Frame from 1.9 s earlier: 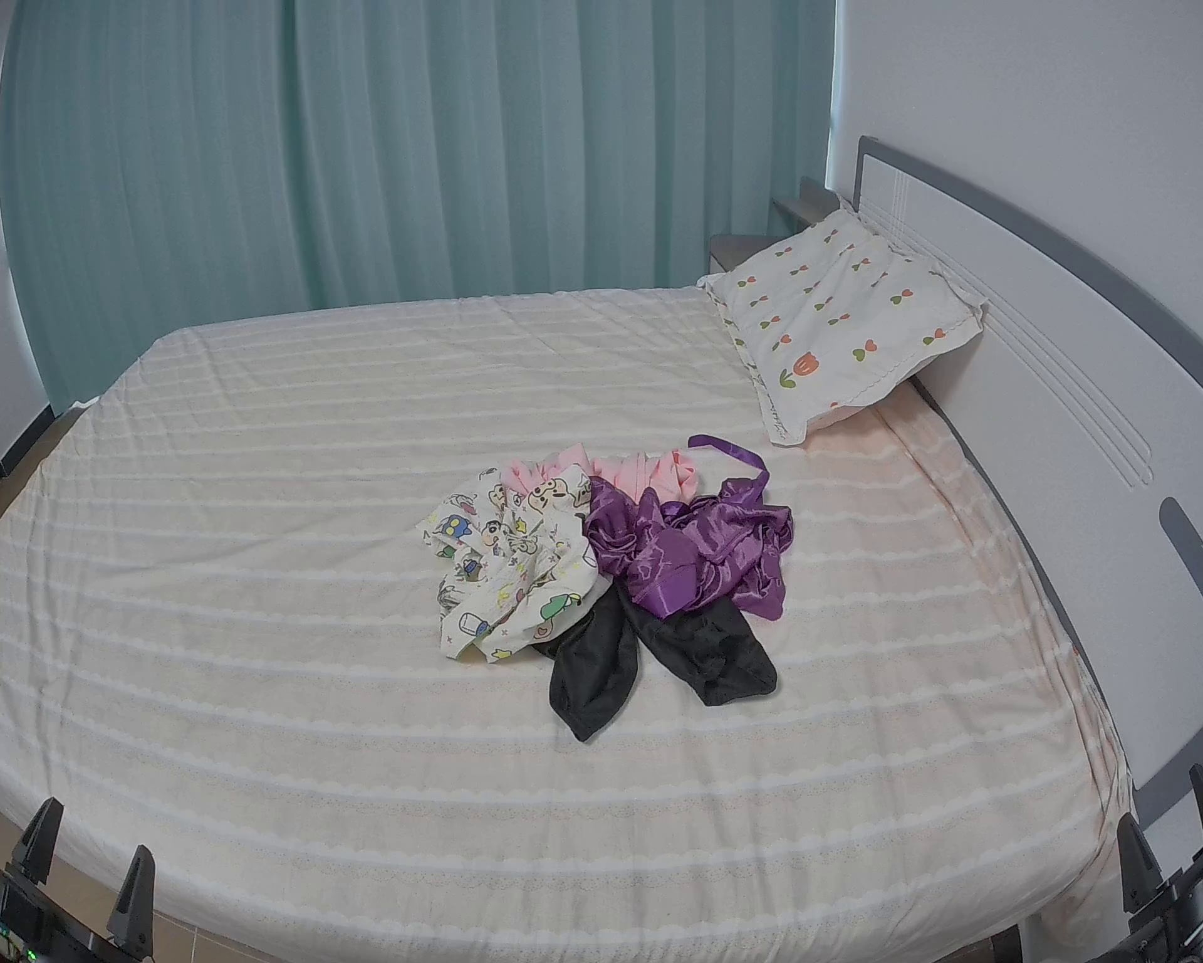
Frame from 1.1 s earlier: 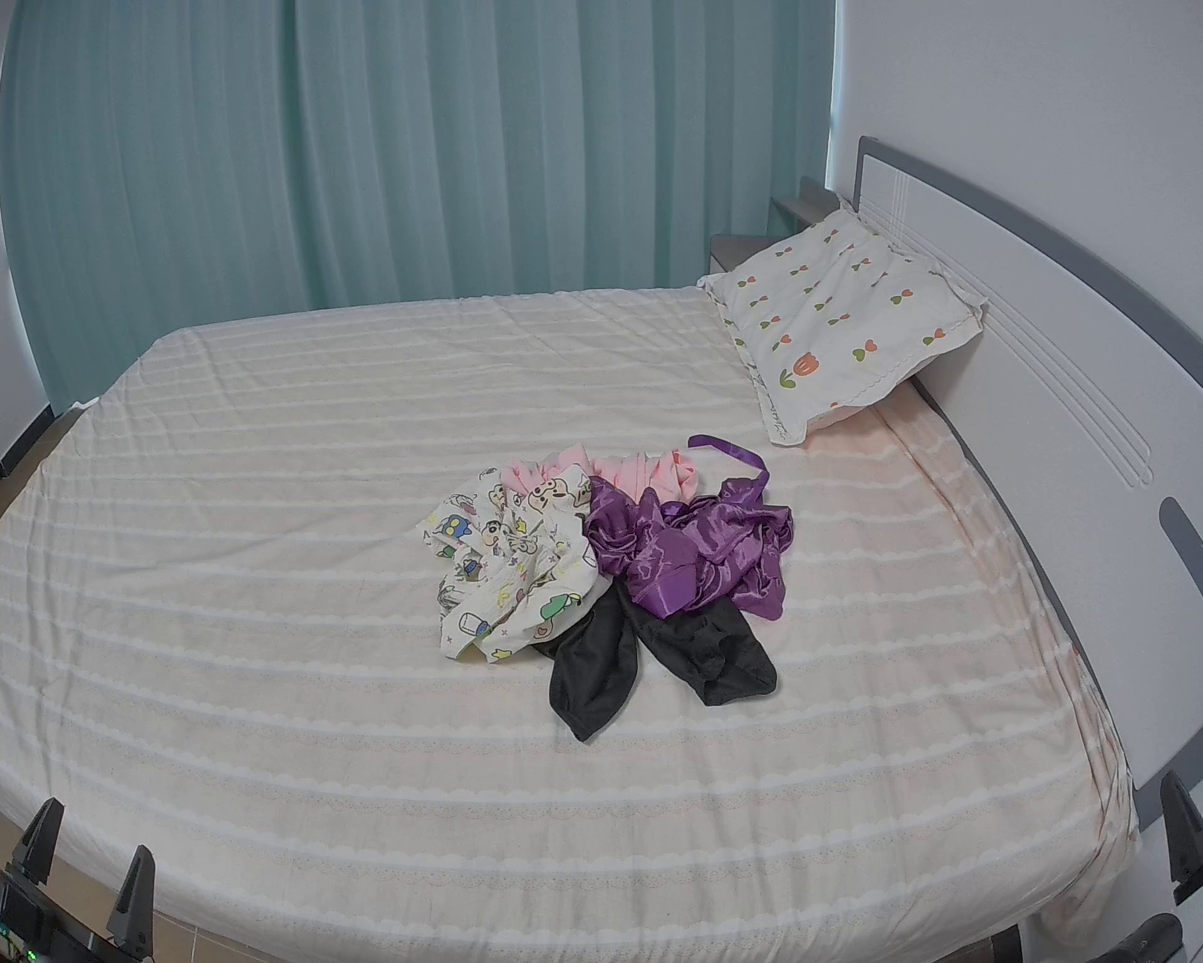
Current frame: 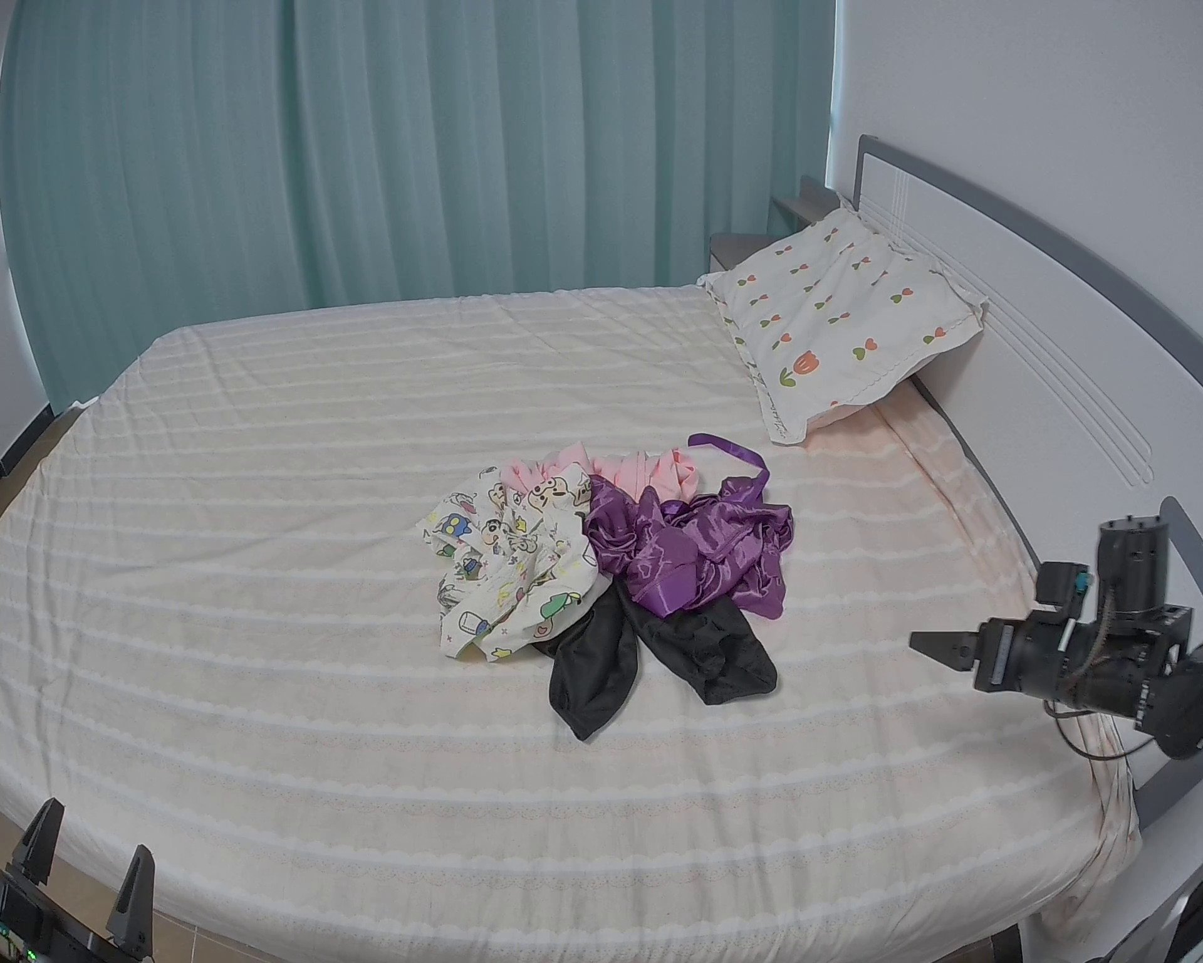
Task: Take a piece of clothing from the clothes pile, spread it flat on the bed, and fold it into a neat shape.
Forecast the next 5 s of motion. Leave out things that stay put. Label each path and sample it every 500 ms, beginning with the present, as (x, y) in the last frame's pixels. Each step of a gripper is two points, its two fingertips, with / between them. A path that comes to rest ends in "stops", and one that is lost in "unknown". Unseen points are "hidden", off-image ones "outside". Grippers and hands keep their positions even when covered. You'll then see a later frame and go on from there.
robot's left gripper: (58, 802)/(142, 847) (59, 803)/(143, 847) (62, 803)/(147, 852) (63, 803)/(149, 853) (54, 791)/(136, 847) (136, 741)/(213, 801) (301, 716)/(387, 729) (478, 705)/(567, 687) (551, 707)/(632, 691) (573, 693)/(608, 686) (572, 684)/(578, 682)
robot's right gripper: (914, 638)/(982, 641) (769, 617)/(838, 630) (696, 645)/(766, 647) (720, 656)/(724, 656) (739, 660)/(743, 661) (749, 655)/(752, 656) (758, 653)/(762, 654) (764, 649)/(768, 650) (767, 645)/(771, 646) (768, 644)/(771, 645) (774, 633)/(777, 634)

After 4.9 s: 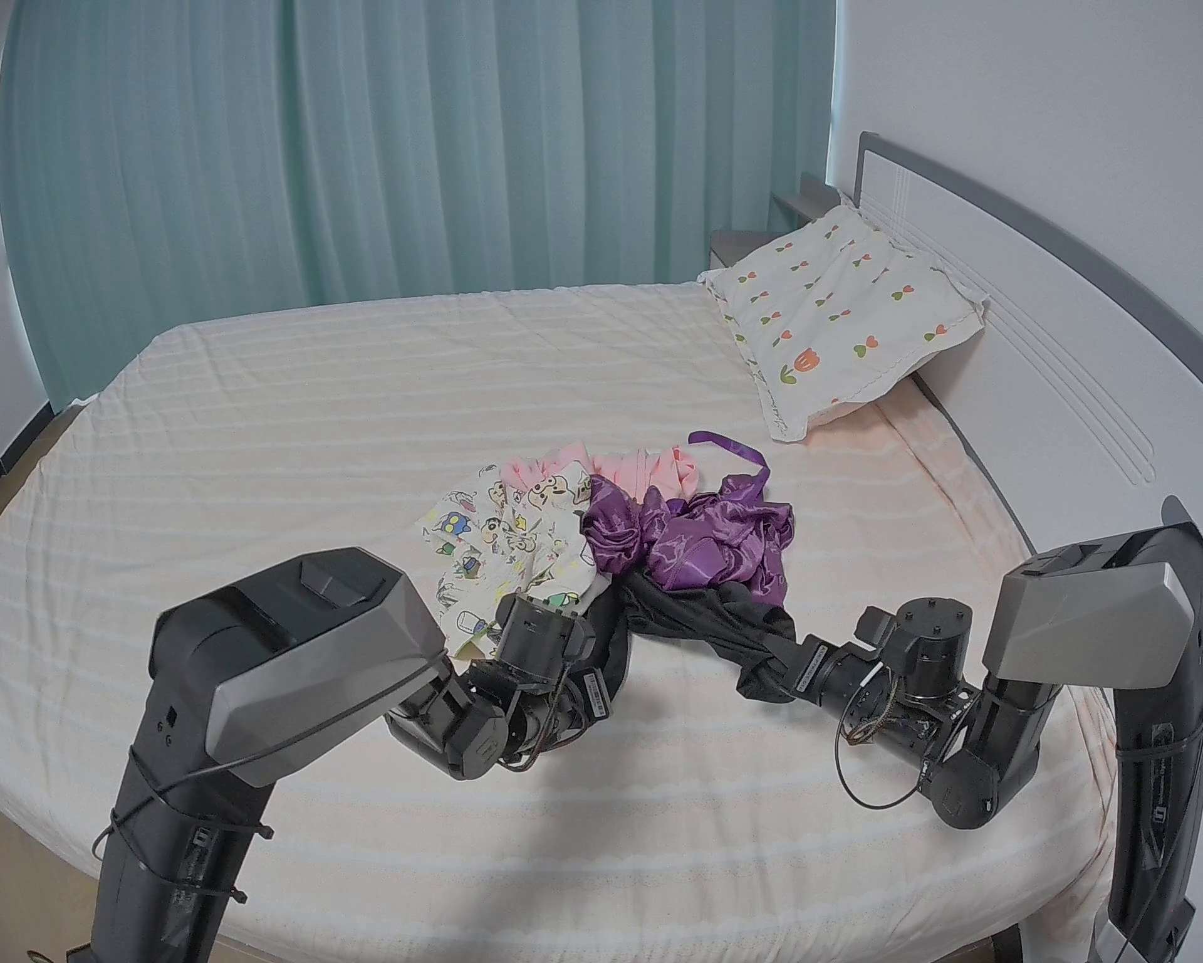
black T-shirt: (660, 628) (658, 609) (640, 591) (619, 621) (627, 641) (647, 631) (645, 623) (639, 617) (626, 615) (613, 615) (610, 619)
white cartoon-print garment: (515, 560) (512, 558) (515, 552) (518, 549) (520, 538) (519, 521) (533, 515) (587, 512) (654, 510) (718, 508) (784, 507)
purple satin garment: (692, 536) (689, 537) (692, 538) (695, 538) (693, 524) (688, 505) (701, 501) (752, 501) (812, 500) (872, 498) (917, 498)
robot's left gripper: (575, 695)/(581, 693) (538, 610)/(545, 606) (418, 451)/(424, 445) (355, 519)/(360, 513) (349, 589)/(355, 584) (344, 619)/(349, 614) (335, 586)/(340, 581) (308, 554)/(313, 548) (285, 531)/(289, 525) (274, 511)/(278, 504) (254, 502)/(258, 495)
robot's right gripper: (771, 638)/(774, 639) (805, 576)/(808, 578) (917, 398)/(918, 402) (932, 401)/(933, 405) (913, 454)/(915, 457) (910, 467)/(912, 470) (912, 462)/(913, 466) (914, 441)/(916, 444) (905, 401)/(907, 404) (891, 379)/(893, 383) (890, 379)/(892, 382)

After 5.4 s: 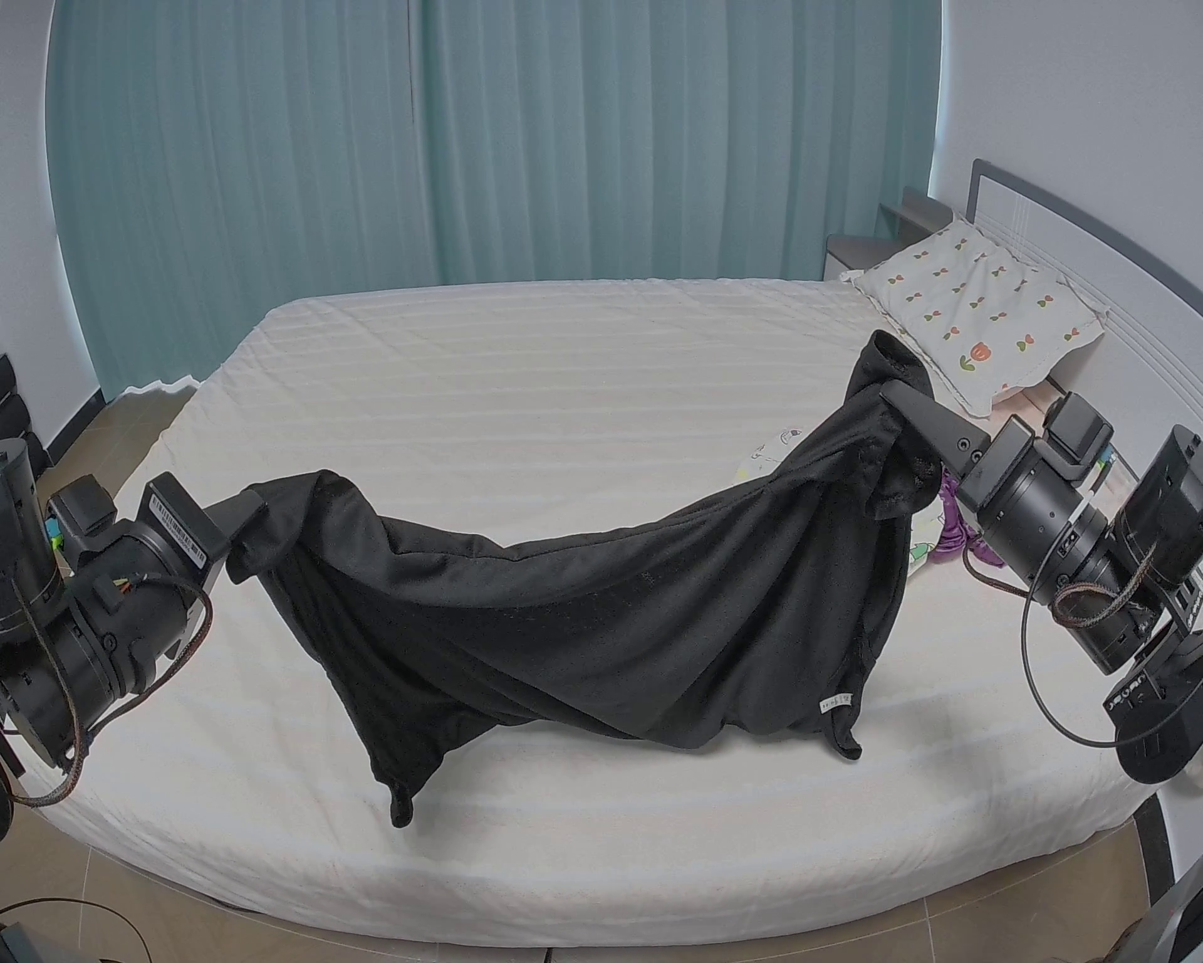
black T-shirt: (607, 623) (613, 643) (613, 640) (600, 574) (647, 571) (660, 591) (650, 626) (641, 663) (634, 714) (632, 739) (632, 739)
white cartoon-print garment: (836, 506) (865, 510) (850, 478) (833, 446) hidden hidden (857, 483) (868, 510) (872, 521) stops
purple satin garment: (953, 498) (972, 498) (957, 470) (940, 438) (944, 440) (957, 455) (974, 478) (987, 501) (992, 510) stops
robot's left gripper: (251, 509)/(255, 502) (260, 544)/(264, 537) (245, 542)/(248, 535) (188, 477)/(190, 469) (245, 472)/(249, 464) (327, 475)/(331, 469) (369, 503)/(374, 498) (369, 544)/(373, 539) (349, 587)/(399, 532) (320, 605)/(370, 546) (324, 671)/(367, 601)
robot's right gripper: (892, 385)/(893, 388) (901, 425)/(903, 428) (947, 451)/(948, 454) (1075, 285)/(1073, 290) (988, 201)/(988, 207) (896, 256)/(897, 261) (858, 296)/(860, 300) (821, 356)/(823, 359) (765, 398)/(806, 447) (800, 460)/(846, 506) (841, 543)/(887, 587)

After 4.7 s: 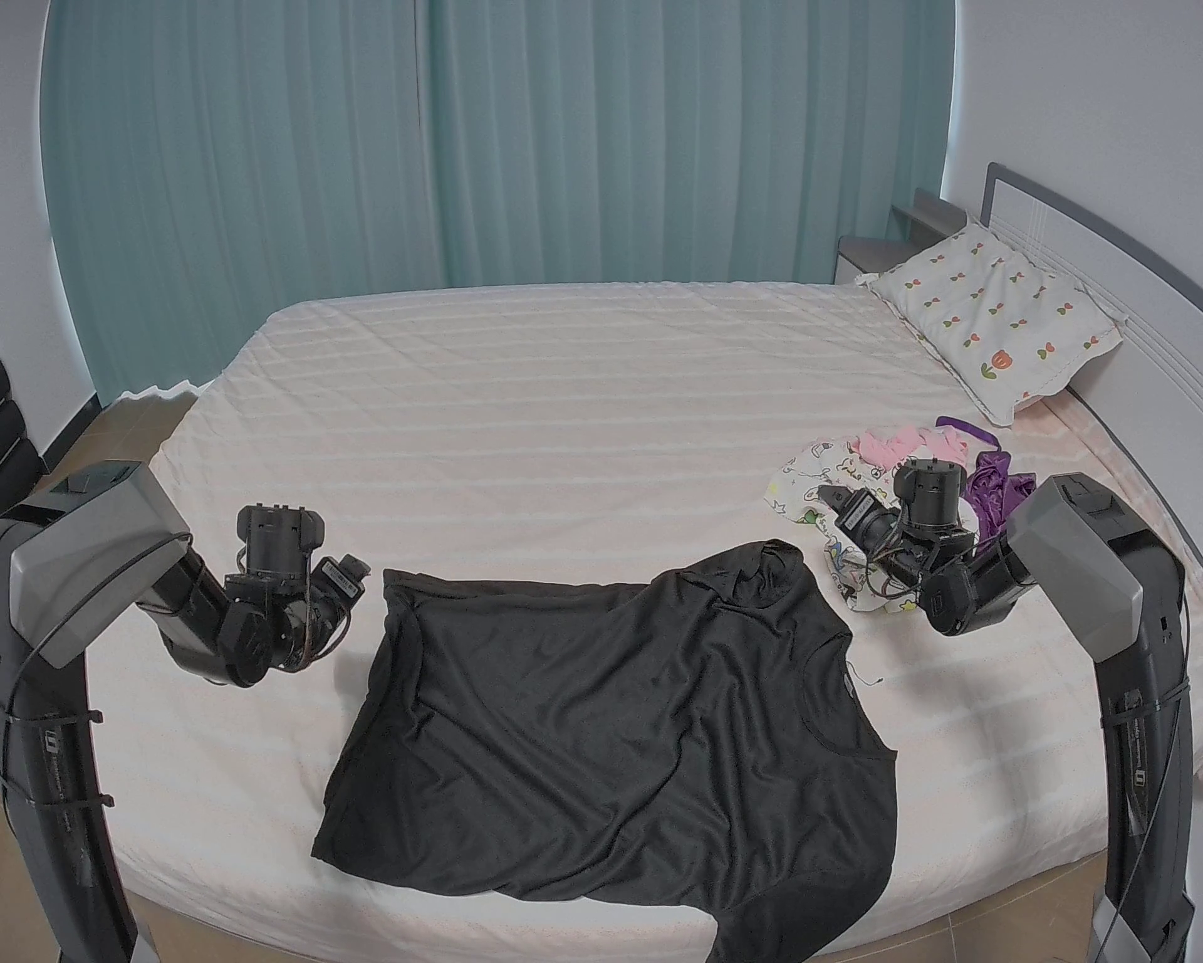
black T-shirt: (632, 739) (632, 739) (632, 739) (632, 739) (632, 739) (633, 711) (633, 690) (633, 687) (627, 694) (622, 699) (617, 703)
white cartoon-print garment: (872, 521) (882, 512) (891, 504) (891, 517) (891, 521) (886, 504) (881, 493) stops
purple satin garment: (992, 510) (998, 509) (1003, 508) (1005, 508) (1006, 508) (1001, 494) (996, 483) stops
robot's left gripper: (318, 634)/(365, 573) (326, 670)/(366, 597) (326, 681)/(362, 604) (329, 699)/(364, 624) (323, 726)/(365, 656) (322, 770)/(381, 719) (317, 791)/(383, 750) (343, 786)/(372, 770) (320, 823)/(325, 821) (297, 836)/(346, 825) (295, 770)/(367, 732)
robot's right gripper: (825, 492)/(870, 538) (854, 557)/(883, 585) (970, 495)/(972, 498) (935, 518)/(973, 561) (935, 547)/(976, 589) (919, 593)/(956, 648) (906, 636)/(939, 688) (898, 665)/(932, 717) stops

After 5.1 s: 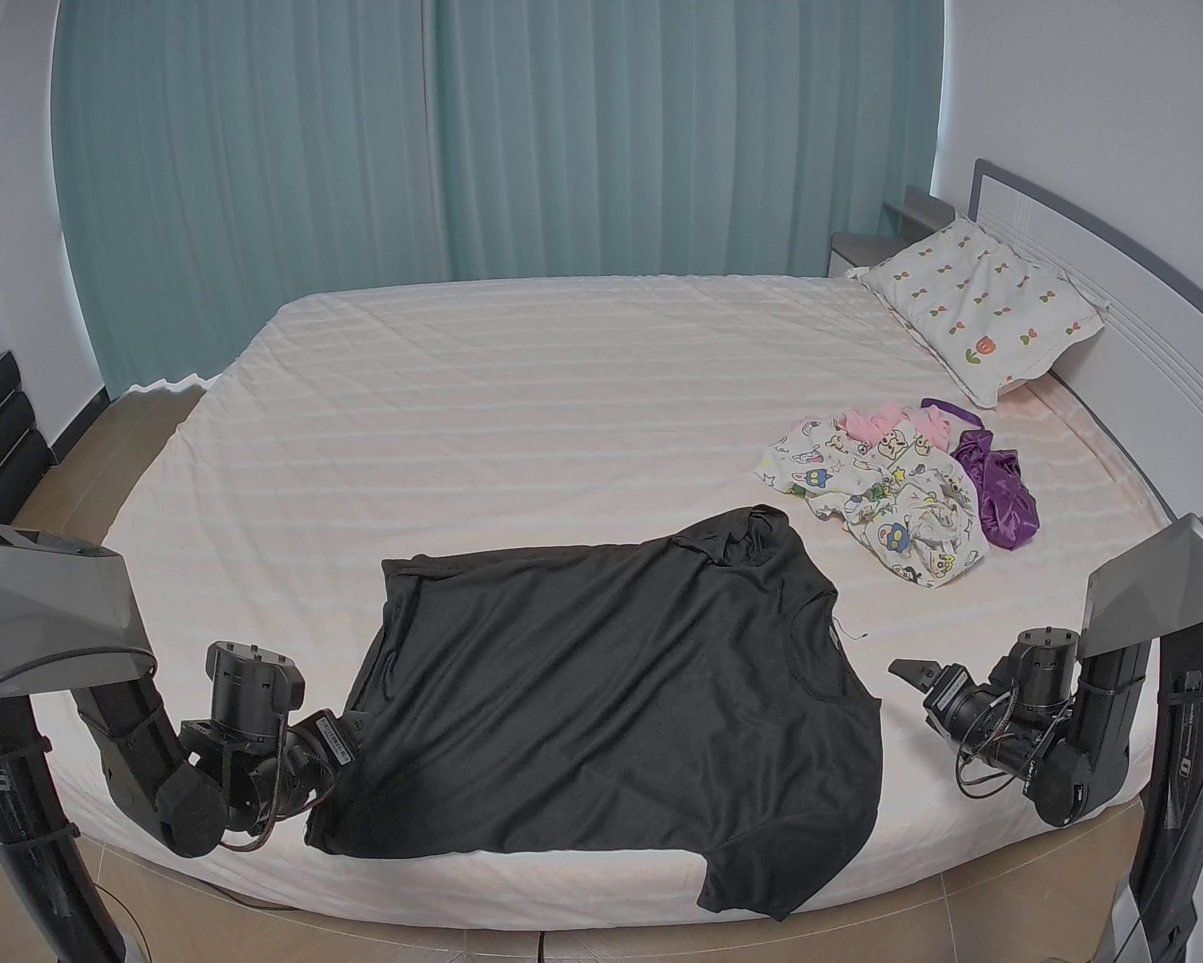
black T-shirt: (617, 703) (618, 750) (619, 784) (620, 809) (620, 811) (620, 811) (620, 811) (620, 811) (617, 808) (613, 802) (612, 798)
white cartoon-print garment: (882, 495) (894, 521) (905, 544) (912, 561) stops
purple satin garment: (996, 485) (1011, 508) (1022, 528) (1031, 544) stops
robot's left gripper: (294, 762)/(365, 722) (296, 749)/(363, 704) (299, 751)/(366, 706) (319, 729)/(381, 679) (340, 674)/(399, 629) (348, 629)/(351, 626) (331, 632)/(341, 623) (352, 662)/(402, 616) (364, 632)/(367, 630) (348, 615)/(351, 612) (348, 616)/(351, 613)
robot's right gripper: (895, 664)/(930, 716) (896, 662)/(930, 713) (893, 662)/(928, 713) (891, 662)/(926, 714) (891, 665)/(926, 716) (891, 664)/(926, 715) (866, 630)/(903, 681) (845, 615)/(884, 660) (824, 594)/(867, 637) (769, 571)/(817, 611) (760, 589)/(774, 598)

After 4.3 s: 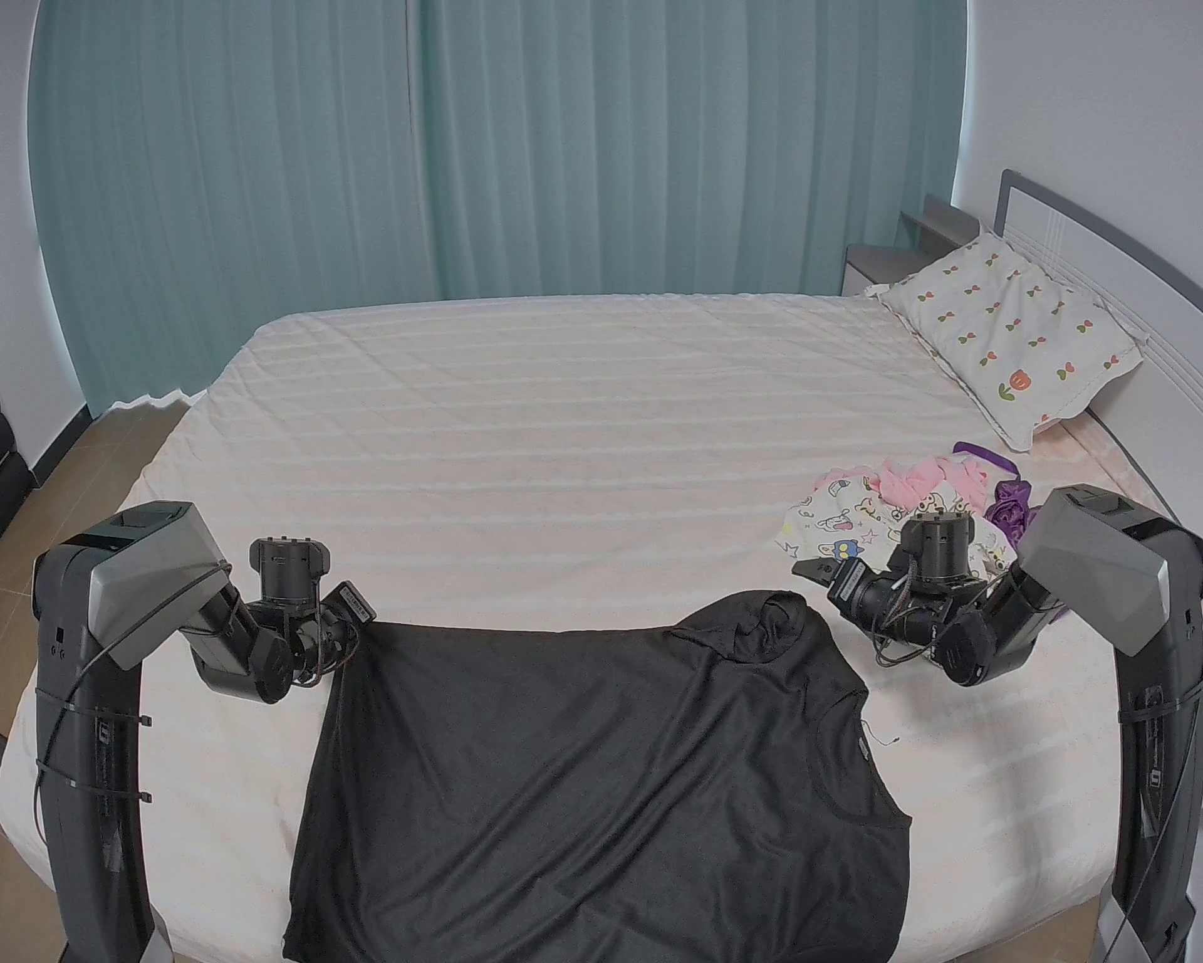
robot's left gripper: (350, 618)/(354, 615) (348, 616)/(351, 613) (348, 615)/(351, 612) (352, 613)/(355, 610) (353, 618)/(356, 615) (326, 646)/(374, 597) (320, 657)/(361, 600) stops
robot's right gripper: (798, 566)/(843, 609) (749, 590)/(799, 623) (771, 536)/(775, 538) (760, 500)/(806, 537) (721, 522)/(768, 566) (706, 562)/(758, 605) (692, 581)/(748, 623) (679, 508)/(723, 560) (701, 514)/(750, 560) (706, 551)/(758, 595) (674, 502)/(717, 547)

